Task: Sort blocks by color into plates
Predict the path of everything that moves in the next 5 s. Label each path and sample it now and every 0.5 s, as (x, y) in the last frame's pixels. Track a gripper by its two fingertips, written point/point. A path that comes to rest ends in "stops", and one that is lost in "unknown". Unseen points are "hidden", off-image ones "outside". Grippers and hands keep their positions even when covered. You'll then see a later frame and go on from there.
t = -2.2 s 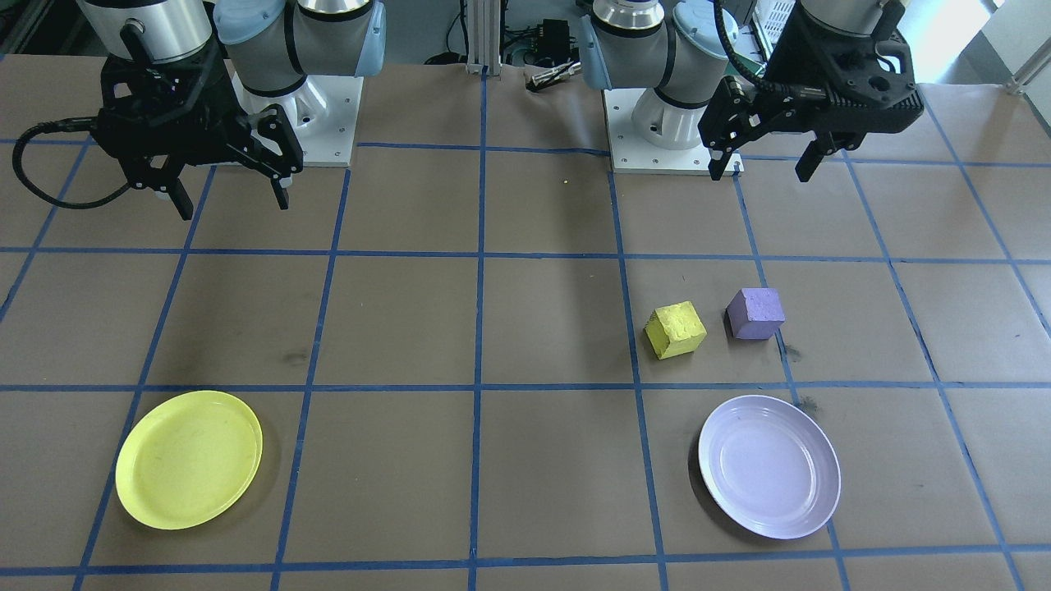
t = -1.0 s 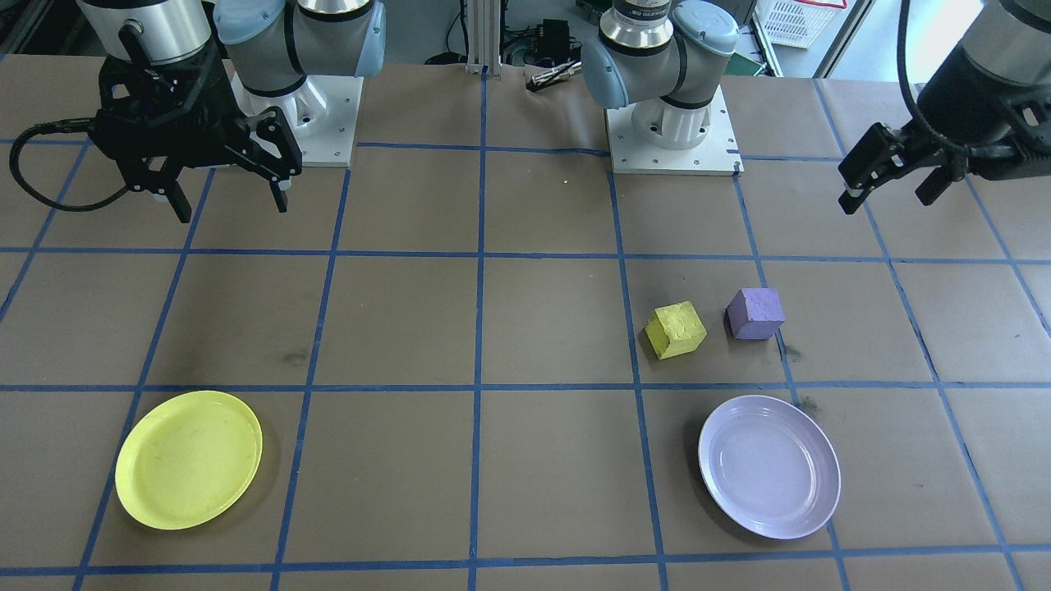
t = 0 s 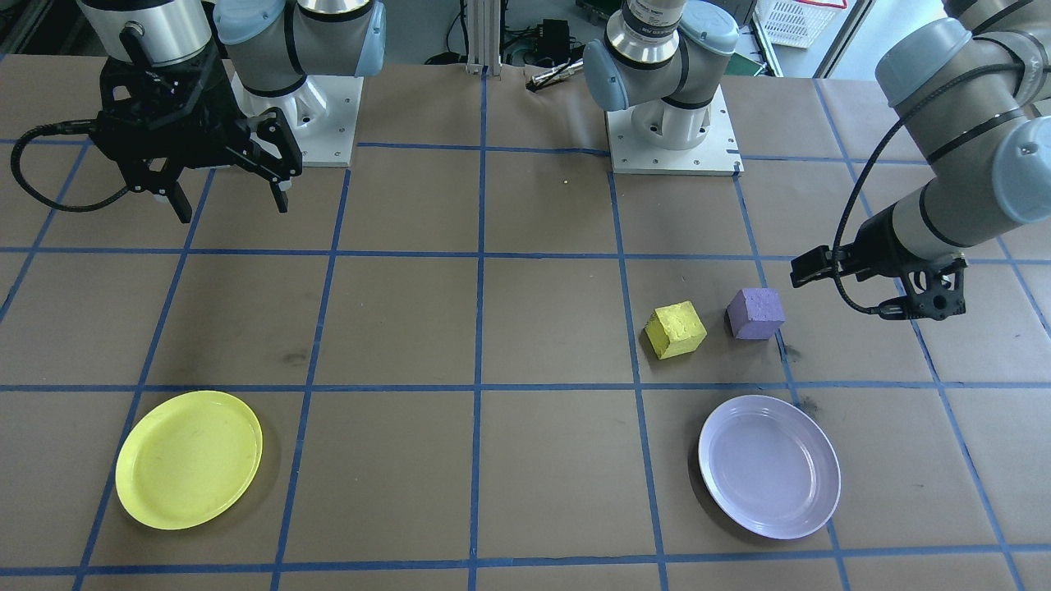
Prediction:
purple block: (755, 312) (755, 312) (755, 313) (754, 314) (755, 317) (775, 349) (794, 382) (811, 414) (790, 445) (779, 460) (775, 463)
robot's left gripper: (858, 276)/(798, 282) (818, 284)/(764, 286) (797, 294)/(747, 296) (779, 316)/(755, 317) (764, 327)/(763, 327) (773, 330)/(773, 330) (811, 362)/(811, 362) (826, 424)/(825, 424) (845, 456)/(782, 444) (845, 446)/(778, 434) (805, 369)/(739, 369)

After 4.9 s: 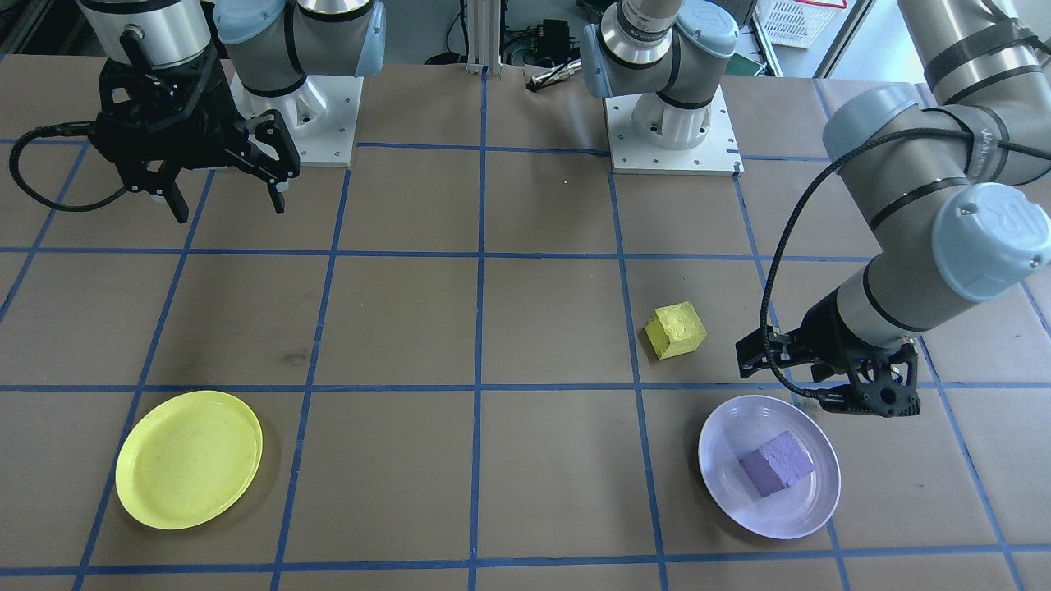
yellow block: (675, 328) (675, 328) (675, 328) (674, 328) (674, 327) (673, 327) (674, 326) (675, 325) (675, 324) (671, 323) (627, 317)
robot's left gripper: (812, 376)/(745, 372) (756, 335)/(704, 355) (732, 320)/(682, 340) (719, 313)/(670, 331) (726, 312)/(674, 324) (728, 307)/(675, 318) (719, 313)/(667, 323) (708, 321)/(657, 331) (689, 336)/(663, 341) (689, 336)/(665, 340) (674, 338)/(671, 338)

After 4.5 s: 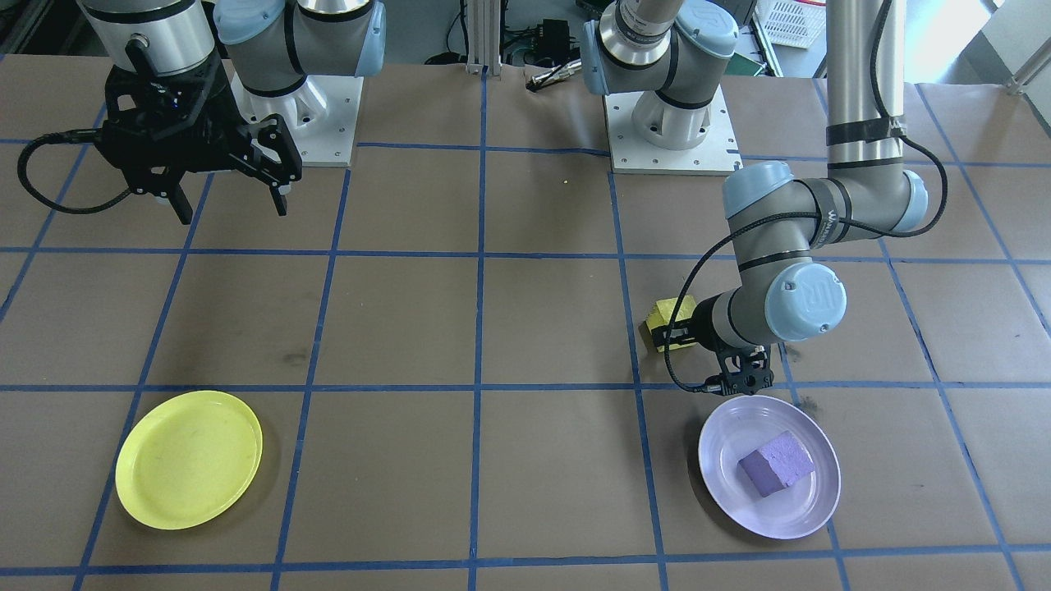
yellow block: (675, 323) (631, 318) (588, 312) (543, 309) (497, 308) (459, 316) (442, 343) stops
robot's left gripper: (689, 336)/(664, 340) (677, 338)/(674, 339) (599, 328)/(597, 328) (522, 323)/(522, 323) (480, 317)/(480, 317) (490, 314)/(431, 309) (481, 329)/(421, 324) (482, 331)/(421, 323) (566, 342)/(500, 326) (704, 290)/(630, 281) (779, 231)/(698, 224)
robot's right gripper: (281, 211)/(192, 219) (280, 211)/(192, 219) (281, 211)/(192, 219) (277, 212)/(189, 220) (274, 212)/(185, 219) (274, 212)/(185, 219) (269, 212)/(179, 219) (270, 213)/(181, 219) (285, 230)/(200, 239) (368, 263)/(292, 281) (441, 305)/(374, 322)

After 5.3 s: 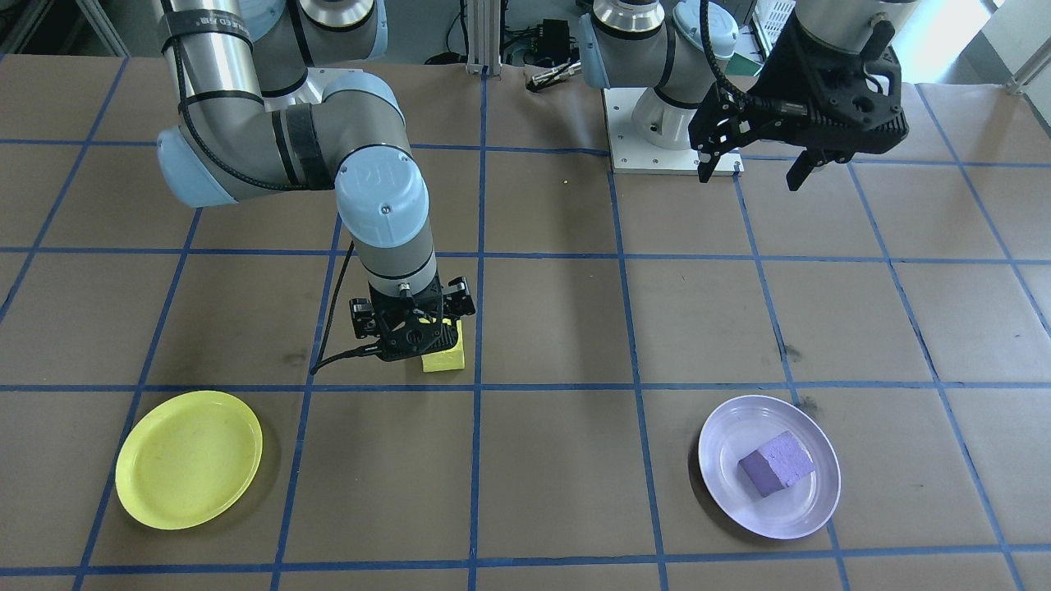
yellow block: (442, 343) (442, 343) (442, 347) (439, 354) (357, 376) (274, 398) (216, 428) (182, 454) (185, 468) (187, 478) (187, 478)
robot's left gripper: (790, 182)/(706, 175) (787, 142)/(702, 133) (750, 97)/(668, 84) (728, 165)/(652, 152) (734, 160)/(657, 148) (726, 90)/(651, 76) (718, 48)/(643, 31) (725, 47)/(649, 31) (728, 32)/(651, 17) (725, 2)/outside outside
robot's right gripper: (452, 325)/(388, 338) (474, 337)/(413, 348) (465, 345)/(426, 352) (449, 362)/(449, 362) (425, 363)/(425, 363) (290, 400)/(290, 400) (188, 444)/(188, 444) (216, 452)/(163, 474) (226, 454)/(148, 485) (218, 443)/(137, 474) (202, 362)/(109, 386)

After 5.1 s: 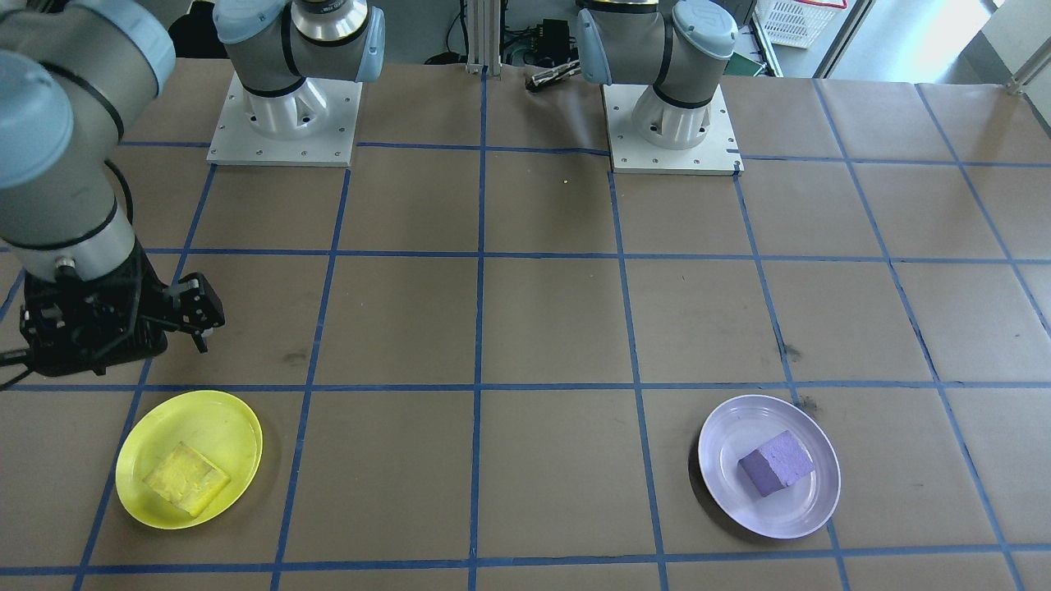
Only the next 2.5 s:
robot's left gripper: outside outside outside (740, 26)/(662, 12) (815, 115)/(730, 107) (839, 173)/(752, 167)
robot's right gripper: (202, 344)/(107, 364) (234, 258)/(145, 262) (247, 202)/(161, 203) (248, 221)/(162, 223) (254, 239)/(167, 244) (257, 239)/(171, 244)

